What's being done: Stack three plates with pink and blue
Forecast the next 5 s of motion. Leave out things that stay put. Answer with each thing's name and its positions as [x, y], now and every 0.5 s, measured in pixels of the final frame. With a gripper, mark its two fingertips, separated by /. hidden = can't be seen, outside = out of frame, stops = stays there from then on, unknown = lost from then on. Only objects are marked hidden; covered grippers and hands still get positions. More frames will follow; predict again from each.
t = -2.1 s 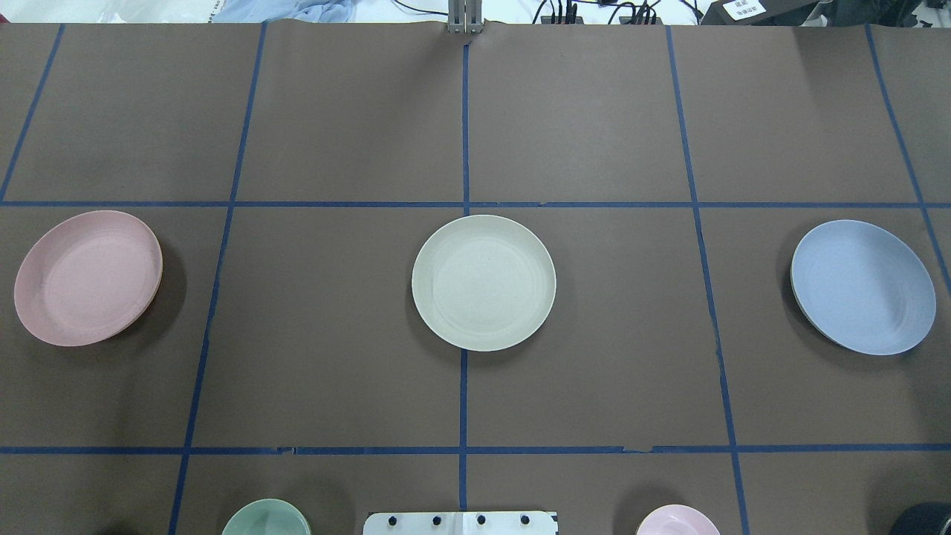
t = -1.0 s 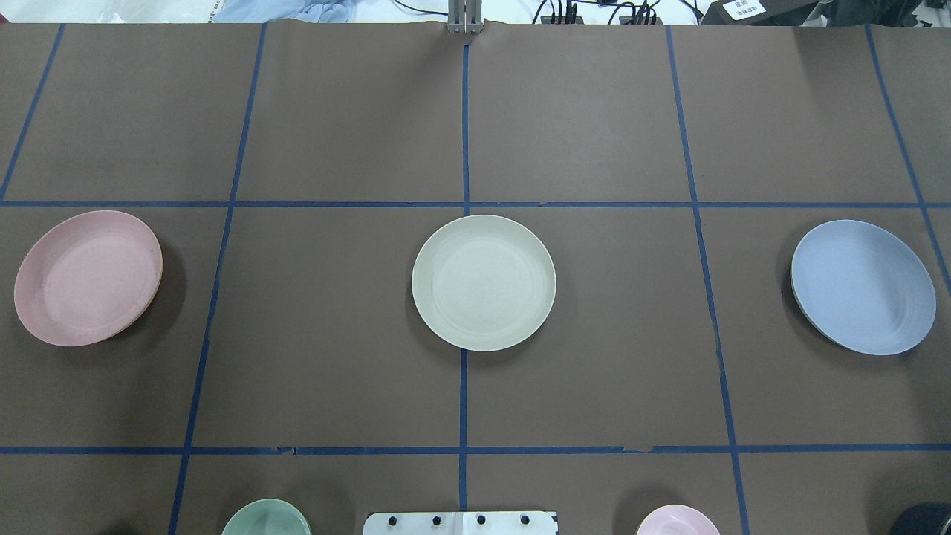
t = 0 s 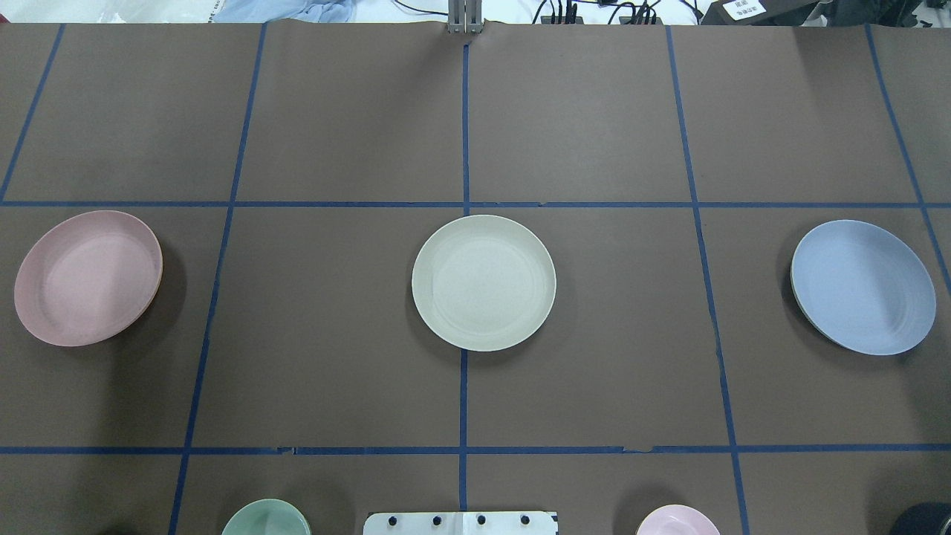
pink plate: [88, 278] [88, 278] [90, 279] [96, 279] [114, 267] [133, 239] [165, 220] [205, 214] [286, 226] [337, 239] [364, 249]
robot's left gripper: outside [1, 267]/[45, 266] [23, 276]/[42, 276] [35, 279]/[37, 279] [47, 268]/[49, 268] [52, 235]/[55, 235] [68, 218]/[71, 218] [109, 215]/[111, 214] [216, 239]/[218, 238] [249, 248]/[252, 246] [276, 262]/[279, 261]
robot's right gripper: outside outside outside outside outside outside [920, 264]/outside [914, 270]/outside [912, 274]/[947, 267] [912, 279]/[929, 276] [907, 279]/[911, 278]

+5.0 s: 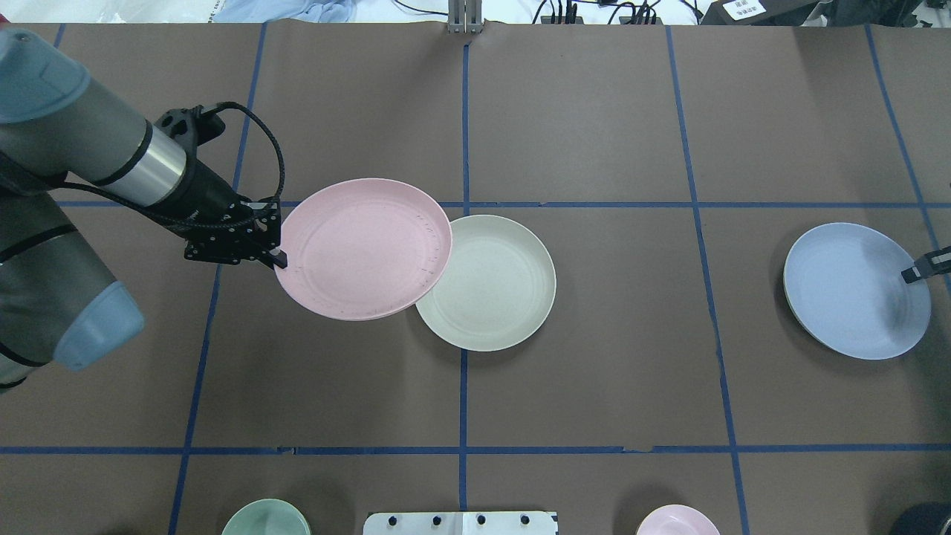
pink plate: [364, 250] [429, 273] [476, 270] [481, 273] [484, 281] [484, 282] [484, 282] [484, 282] [484, 282] hidden hidden
blue plate: [857, 291] [840, 288] [836, 270] [822, 249] [802, 220] [770, 202] [587, 225] [522, 250] [483, 273] [483, 281] [483, 281]
robot's left gripper: [277, 263]/[280, 261] [351, 293]/[354, 292] [404, 297]/[406, 295] [419, 301]/[421, 299] [409, 304]/[426, 295] [338, 273]/[387, 250] [246, 238]/[302, 228] [186, 220]/[244, 217] [180, 220]/[237, 217] [132, 215]/[190, 217] [13, 189]/[74, 203]
robot's right gripper: [906, 279]/[910, 278] [894, 272]/[896, 272] [890, 254]/[892, 254] [877, 236]/[879, 236] [864, 217]/[865, 217] [794, 202]/[796, 203] [654, 225]/[656, 226] [564, 268]/[567, 269] [551, 274]/[554, 274] [551, 244]/[588, 253] [633, 216]/[682, 224]

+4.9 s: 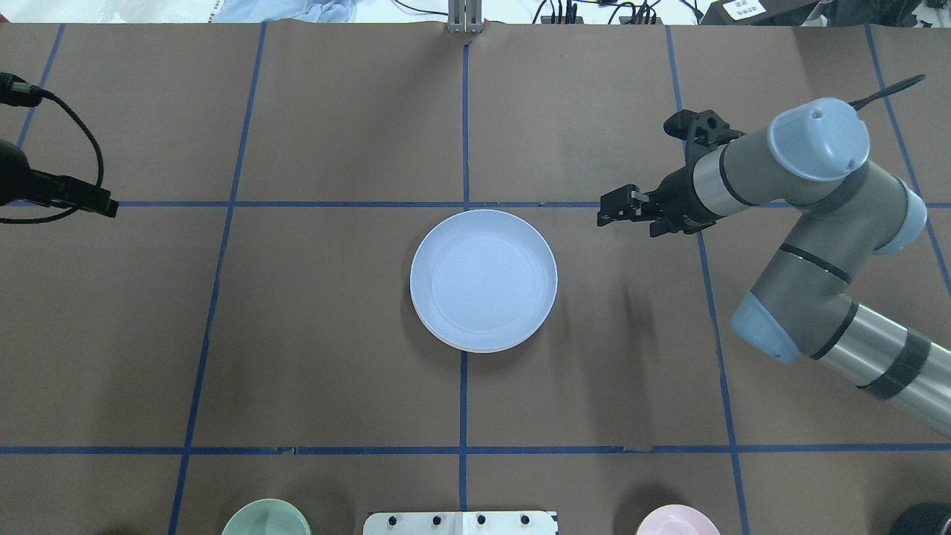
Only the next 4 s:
robot's left gripper: [50, 197]/[110, 208] outside outside outside outside outside outside stops
robot's right gripper: [603, 221]/[651, 231] [761, 208]/[814, 197] outside outside outside outside outside outside outside

